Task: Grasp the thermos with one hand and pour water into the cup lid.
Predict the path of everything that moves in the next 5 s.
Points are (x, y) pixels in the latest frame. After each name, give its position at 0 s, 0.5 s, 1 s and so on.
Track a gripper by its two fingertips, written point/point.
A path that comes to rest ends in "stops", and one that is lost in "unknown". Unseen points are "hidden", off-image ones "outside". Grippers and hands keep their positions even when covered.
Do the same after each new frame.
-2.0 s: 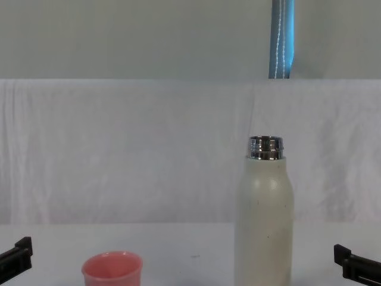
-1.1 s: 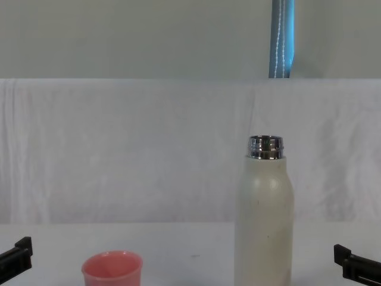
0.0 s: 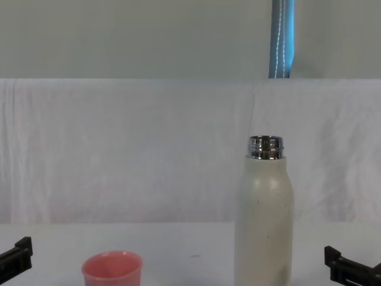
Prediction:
robot's right gripper: (327, 245)/outside (321, 243)/outside (321, 243)/outside (321, 243)/outside (321, 243)/outside (321, 243)/outside (321, 243)/outside (321, 243)/outside (321, 243)/outside (299, 215)/(358, 208) (273, 197)/(327, 188)

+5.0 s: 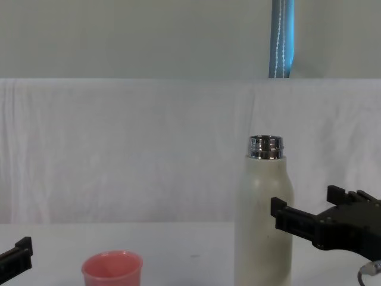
cream thermos bottle: (264, 222) (264, 222) (264, 222) (264, 222) (264, 222) (264, 222) (264, 222) (261, 222) (260, 221) (258, 221) (257, 221)
robot's right gripper: (273, 197)/(327, 188) (264, 199)/(315, 189) (264, 199)/(315, 190) (270, 210)/(321, 200) (258, 218)/(308, 206) (254, 216)/(303, 205) (246, 211)/(294, 202) (237, 213)/(285, 204) (237, 211)/(284, 204) (229, 214)/(277, 207) (224, 216)/(271, 208)

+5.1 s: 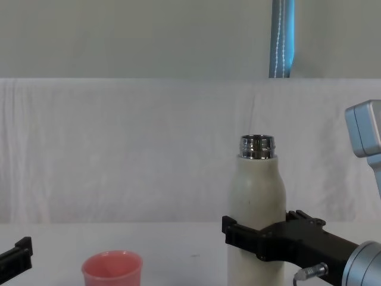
cream thermos bottle: (257, 221) (257, 221) (257, 220) (259, 215) (258, 201) (243, 186) (217, 185) (200, 193) (189, 201) (183, 204) (188, 206)
robot's right gripper: (224, 216)/(271, 209) (225, 216)/(270, 209) (226, 216)/(271, 209) (228, 210)/(272, 200) (229, 202)/(268, 177) (213, 191)/(248, 153) (186, 206)/(217, 157) (175, 217)/(201, 166) (172, 227)/(193, 173) (168, 225)/(186, 172) (173, 229)/(188, 177)

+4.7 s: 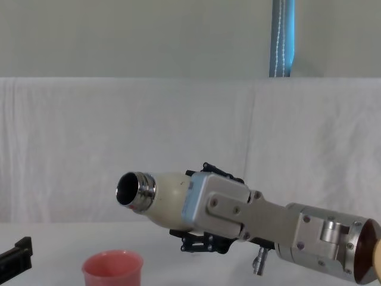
cream thermos bottle: (182, 203) (192, 207) (193, 209) (188, 204) (188, 200) (187, 198) (186, 196) (188, 196) (191, 196) (193, 197) (194, 199)
robot's right gripper: (168, 227)/(185, 174) (177, 230)/(190, 178) (178, 233)/(190, 180) (172, 228)/(182, 176) (173, 224)/(180, 171) (172, 222)/(178, 169) (172, 219)/(176, 167) (174, 220)/(177, 168) (177, 220)/(180, 168) (179, 221)/(181, 169) (181, 222)/(182, 171)

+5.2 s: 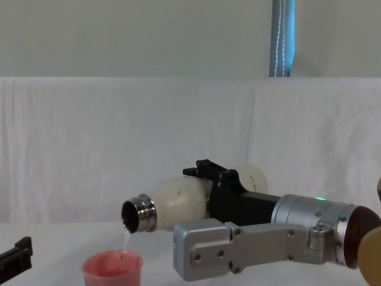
cream thermos bottle: (195, 200) (195, 201) (195, 204) (195, 207) (203, 203) (226, 191) (248, 182) (267, 189) (275, 206) (283, 214) (287, 215)
robot's right gripper: (181, 223)/(182, 172) (181, 225)/(182, 173) (182, 227)/(182, 176) (184, 232)/(186, 180) (174, 228)/(188, 174) (184, 192)/(214, 149) (219, 177)/(258, 152) (235, 167)/(277, 159) (244, 192)/(286, 185) (253, 198)/(296, 192) (258, 196)/(302, 194)

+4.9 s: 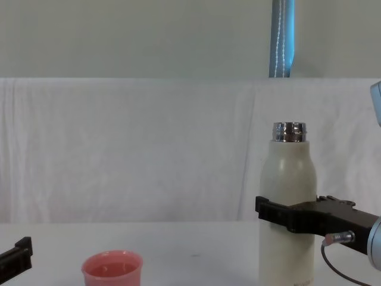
cream thermos bottle: (288, 215) (284, 217) (280, 218) stops
robot's right gripper: (258, 197)/(302, 195) (255, 200)/(298, 197) (251, 204)/(295, 201) (251, 207)/(294, 204) (250, 208)/(294, 204) (250, 207)/(295, 204) (250, 207)/(295, 204) (255, 211)/(300, 208) (264, 221)/(310, 217) (284, 228)/(331, 222) (322, 225)/(373, 221)

